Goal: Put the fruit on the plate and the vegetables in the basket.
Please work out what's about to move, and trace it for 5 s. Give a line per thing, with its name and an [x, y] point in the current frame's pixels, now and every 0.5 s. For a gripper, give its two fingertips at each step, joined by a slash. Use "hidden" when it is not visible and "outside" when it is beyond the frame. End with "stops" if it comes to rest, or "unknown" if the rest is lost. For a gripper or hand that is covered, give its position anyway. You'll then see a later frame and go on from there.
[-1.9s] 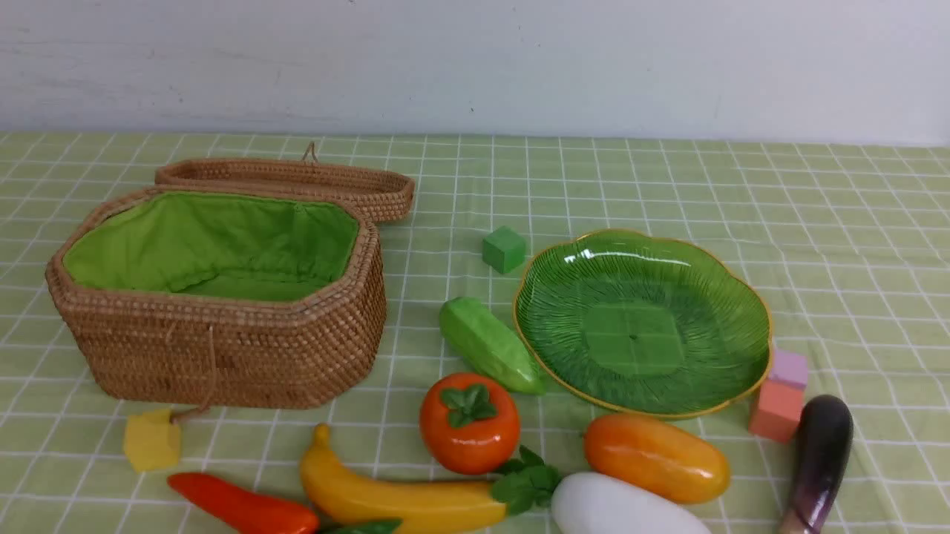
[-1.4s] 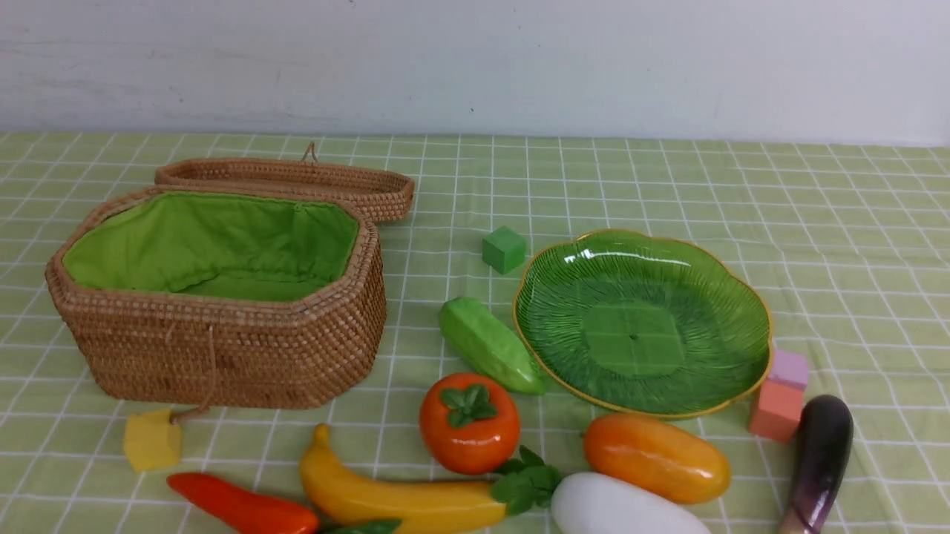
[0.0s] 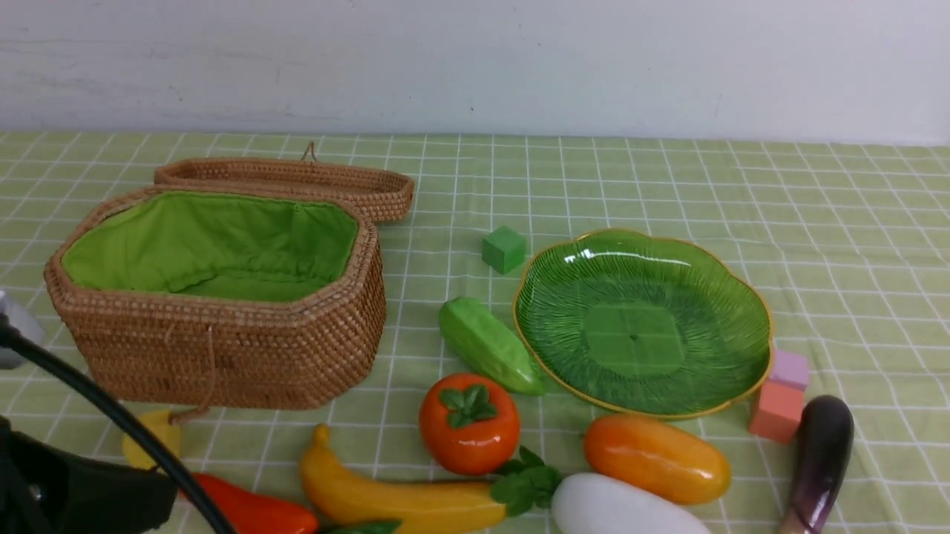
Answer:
orange carrot with leaves: [267, 510] [267, 510] [267, 510] [270, 515] [267, 524] [223, 417] [197, 272] [205, 231] [245, 295] hidden hidden
yellow banana: [393, 497] [393, 497] [393, 497] [393, 497] [393, 497] [393, 497] [393, 497] [393, 497] [393, 497] [393, 497] [374, 492]
orange-red persimmon: [469, 424] [469, 424] [469, 424] [469, 424] [469, 424] [469, 424] [469, 424] [469, 424] [469, 424] [469, 424] [446, 399]
robot's left gripper: [160, 497]/[160, 497] outside outside [256, 485]/outside [245, 532]/outside [187, 431]/[194, 477] [128, 162]/[145, 200] [147, 159]/[176, 231] [260, 307]/[282, 332] [395, 483]/outside [378, 487]/[377, 526]

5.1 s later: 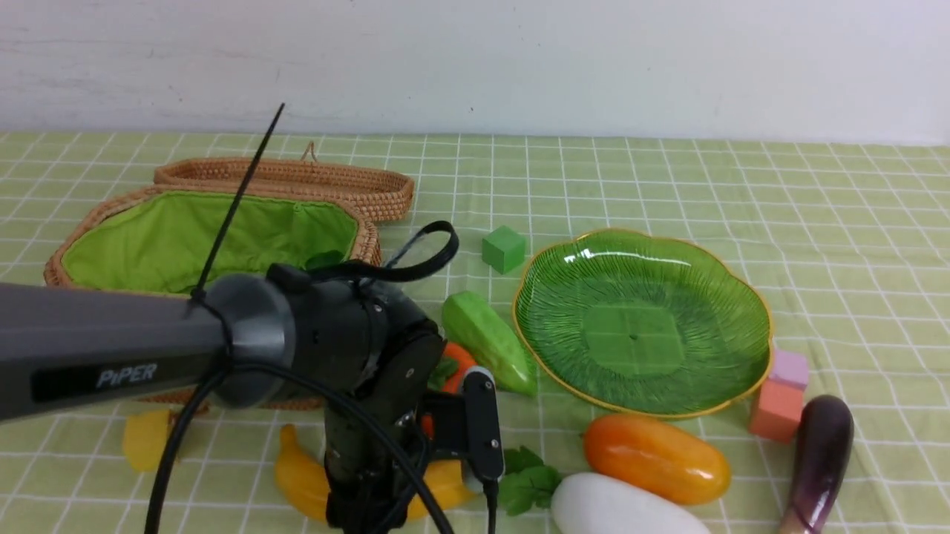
yellow banana: [368, 491] [378, 446] [625, 263] [643, 294] [661, 326] stops
orange-red persimmon: [438, 390] [441, 395] [441, 395] [441, 395] [441, 395] [431, 388] [422, 381] [429, 377] [441, 374] [482, 363] [543, 347]
robot's left gripper: [372, 489]/[371, 529] [372, 450]/[378, 497] [620, 268]/[641, 297] [652, 282]/[695, 332] [619, 233]/[623, 236] [500, 395]/[504, 398] [427, 361]/[480, 415] [425, 365]/[468, 408] [426, 361]/[483, 399] [556, 260]/[607, 303] [599, 261]/[638, 303]

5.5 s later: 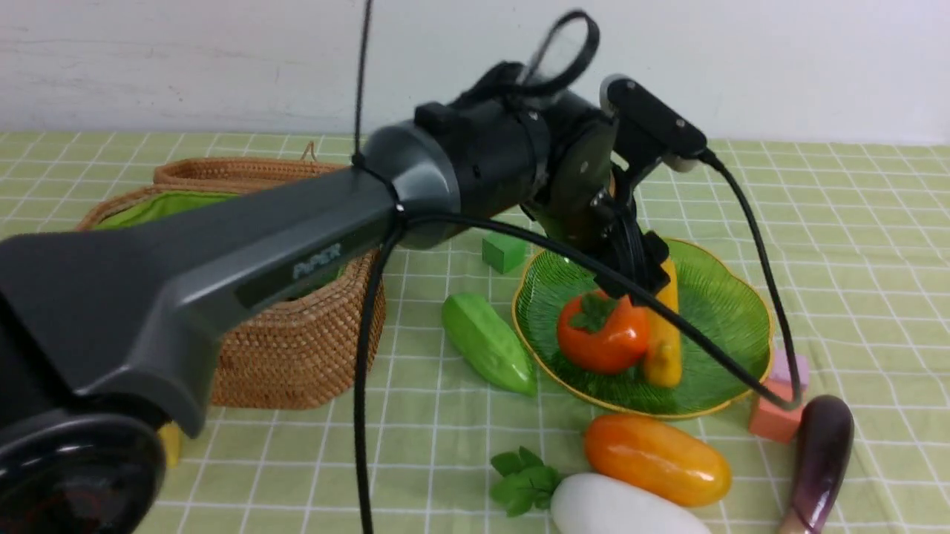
yellow banana: [661, 326] [699, 337] stops
green cucumber: [488, 343] [488, 343] [488, 343] [486, 344] [484, 344] [472, 353] [471, 341] [473, 300] [525, 107] [422, 172] [318, 237]
robot's left gripper: [583, 225]/[634, 274] [515, 267]/[515, 267] [460, 341]/[490, 347] [455, 315]/[512, 319] [453, 324]/[504, 327] [430, 336]/[490, 341] [427, 364]/[487, 368] [438, 315]/[491, 322] [485, 116]/[548, 146] [192, 148]/[239, 194] [191, 182]/[240, 231]

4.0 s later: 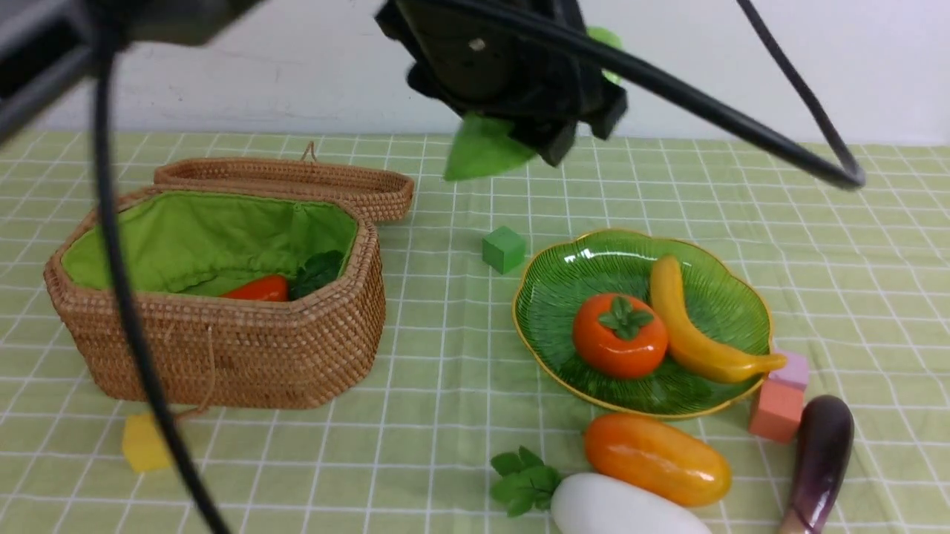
green cucumber: [525, 107] [422, 172] [318, 237] hidden hidden hidden hidden hidden hidden hidden hidden
white radish with leaves: [609, 509] [609, 509] [609, 509] [609, 509] [609, 509] [606, 511] [596, 519] [571, 508] [426, 382] [219, 147] [231, 198]
orange mango: [656, 457] [656, 457] [656, 457] [656, 457] [656, 457] [655, 458] [652, 463] [659, 469] stops
robot's left gripper: [485, 116]/[548, 146] [192, 148]/[239, 194] [191, 182]/[240, 231] [153, 110]/[200, 134] [169, 403]/[169, 403] [150, 471]/[150, 471] [150, 472]/[150, 472] [150, 466]/[150, 466] [43, 352]/[43, 352] outside outside
robot's right gripper: outside outside outside outside [768, 403]/[787, 389] outside/[665, 515] outside/[643, 506] outside [409, 407]/[441, 337] [207, 196]/[247, 139] [243, 200]/[286, 140]

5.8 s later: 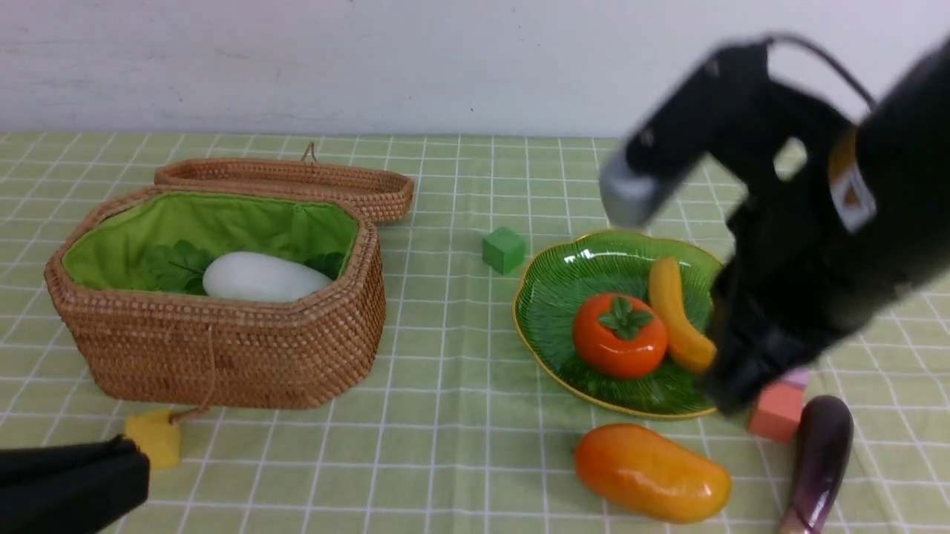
orange mango: [653, 472] [653, 472] [630, 478] [608, 408] [613, 272] [632, 253] [625, 280] stops
purple eggplant: [818, 466] [818, 466] [818, 466] [818, 466] [818, 466] [818, 466] [818, 466] [820, 466] [827, 465] [833, 464] [855, 457]
robot's left gripper: [138, 468]/[138, 468] [145, 478]/[146, 479] [148, 494]/[149, 495] [148, 492]/[149, 494] [91, 287]/[92, 288] [108, 319]/[109, 320] [121, 347]/[123, 349] [149, 439]/[151, 441] [154, 460]/[155, 463] [161, 502]/[162, 505] [160, 499]/[161, 502]
robot's right gripper: [718, 339]/[727, 327] [663, 484]/[712, 417] outside/[660, 484] outside/[641, 497] [616, 261]/[665, 240] [610, 283]/[665, 262] [673, 274]/[718, 261] [877, 455]/[888, 455] [801, 491]/[893, 527] [790, 486]/[854, 508] [808, 494]/[855, 506]

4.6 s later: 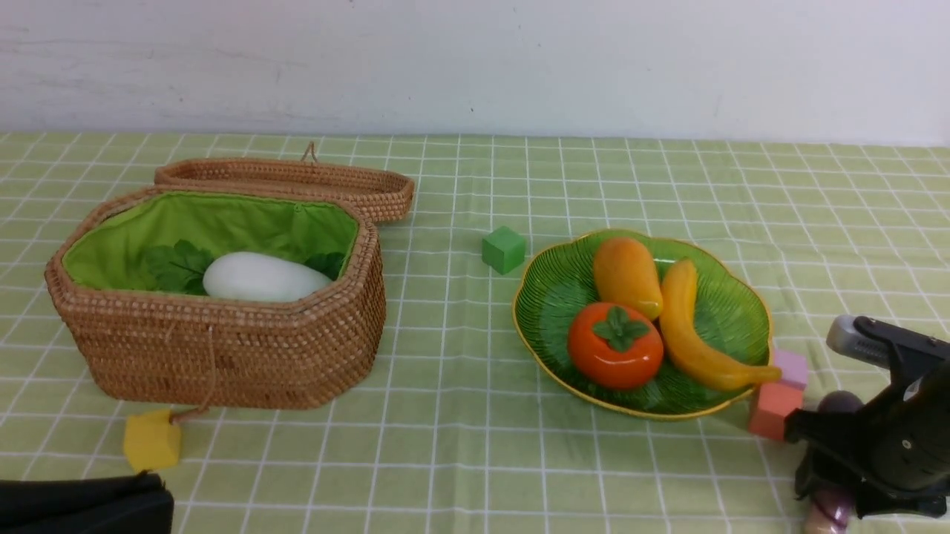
purple eggplant: [834, 464] [860, 456] [698, 261] [479, 164] [304, 214] [241, 236] [252, 240] stops
robot's left gripper: [161, 502]/[162, 505] [160, 500]/[161, 502] [102, 403]/[104, 405] outside outside outside outside [68, 531]/[68, 531] outside stops
robot's right gripper: [794, 489]/[852, 508] [810, 492]/[857, 503] [766, 297]/[812, 298] [292, 139]/[327, 114] [233, 195]/[283, 151] [368, 36]/[410, 14] [877, 344]/[878, 344] outside outside outside outside

